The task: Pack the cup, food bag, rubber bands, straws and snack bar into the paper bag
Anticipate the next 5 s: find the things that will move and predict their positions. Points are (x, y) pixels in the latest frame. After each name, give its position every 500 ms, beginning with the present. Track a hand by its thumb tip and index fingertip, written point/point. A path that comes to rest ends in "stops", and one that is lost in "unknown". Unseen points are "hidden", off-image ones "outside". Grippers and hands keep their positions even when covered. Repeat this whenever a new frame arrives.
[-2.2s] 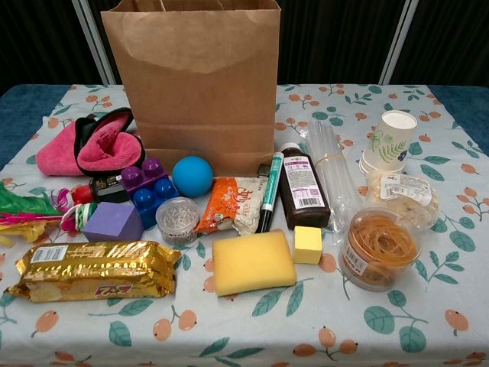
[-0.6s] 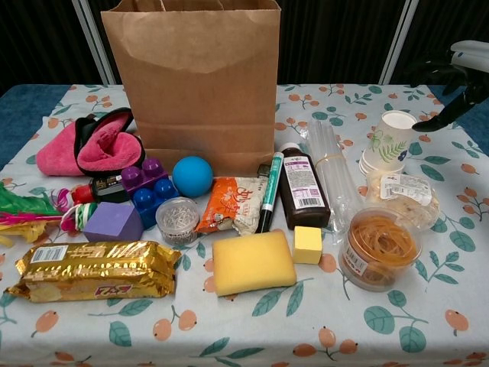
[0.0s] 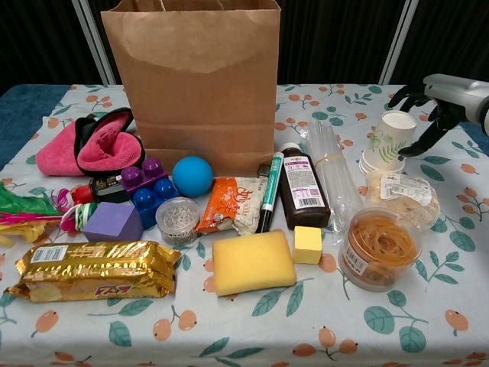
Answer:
stack of white paper cups: (388, 144) (388, 146) (394, 103) hidden hidden (218, 2) hidden hidden hidden hidden hidden
right robot hand: (399, 153)/(388, 106) (393, 156)/(390, 112) (400, 115)/(405, 67) outside outside outside outside (471, 160)/(448, 52) (473, 227)/(411, 153) (440, 228)/(388, 160) (430, 218)/(386, 173)

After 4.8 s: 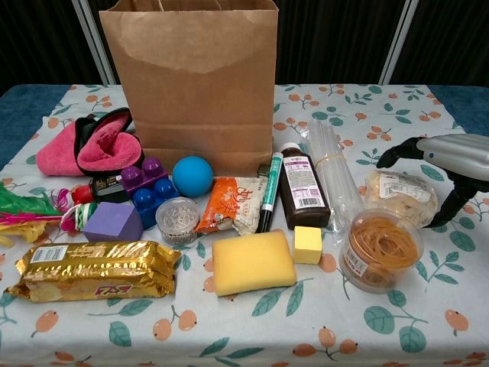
clear food bag with white label: (401, 199) (414, 143) (432, 59) hidden hidden hidden hidden hidden hidden hidden hidden
right robot hand: (425, 226)/(377, 166) (433, 214)/(390, 177) outside outside outside outside outside outside (483, 268)/(408, 186) (429, 278)/(363, 195) (406, 288)/(342, 207)

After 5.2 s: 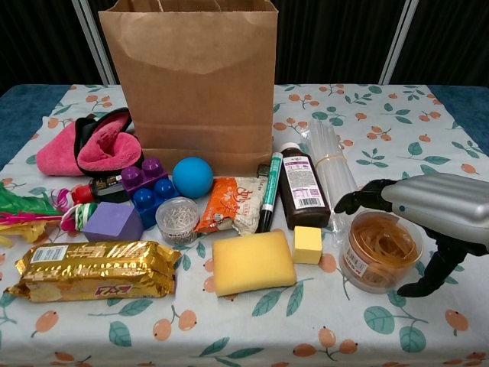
clear tub of rubber bands: (380, 250) (383, 238) (386, 157) (386, 29) hidden (222, 2) hidden hidden hidden hidden hidden
right robot hand: (398, 292)/(335, 211) (397, 267)/(349, 205) (397, 179)/(360, 124) (396, 43)/(374, 0) outside outside outside outside outside (401, 161)/(342, 107) (350, 159)/(294, 112)

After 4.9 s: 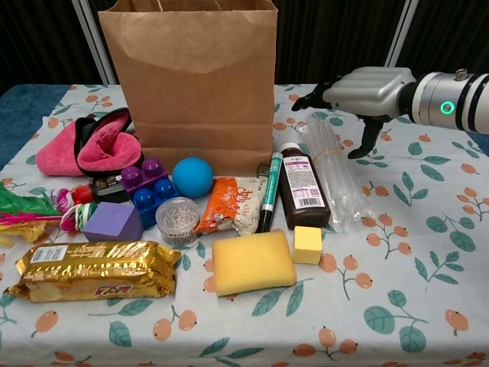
pack of clear straws: (335, 173) (340, 175) (342, 175) (339, 175) (344, 176) (378, 180) (421, 190) (431, 192) (431, 192) (431, 192) (431, 187)
right robot hand: (348, 157)/(293, 109) (358, 174)/(302, 134) (421, 162)/(356, 115) (401, 165)/(342, 120) (358, 173)/(308, 133) (413, 172)/(355, 130) (454, 159)/(384, 109) (465, 146)/(381, 105) (485, 157)/(392, 125) (470, 185)/(384, 157) (459, 192)/(392, 171)

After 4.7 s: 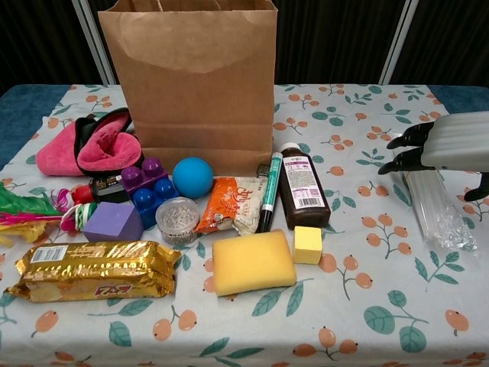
pack of clear straws: (431, 192) (431, 184) (419, 122) hidden hidden (231, 2) (235, 6) (238, 9) stops
right robot hand: (465, 198)/(379, 172) (456, 188)/(401, 171) (443, 134)/(402, 119) outside outside outside outside outside outside outside outside

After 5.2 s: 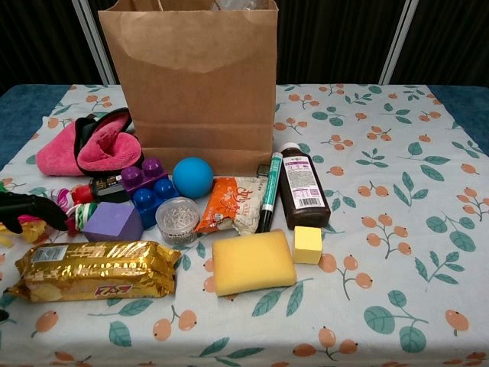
gold-wrapped snack bar: (96, 271) (96, 271) (94, 272) (93, 273) (86, 245) (67, 138) hidden hidden hidden hidden (174, 3)
left robot hand: (8, 315)/(66, 228) (26, 314)/(73, 243) (42, 308)/(80, 245) (54, 303)/(82, 247) (52, 274)/(68, 222) (22, 173)/(29, 113) outside outside outside outside outside

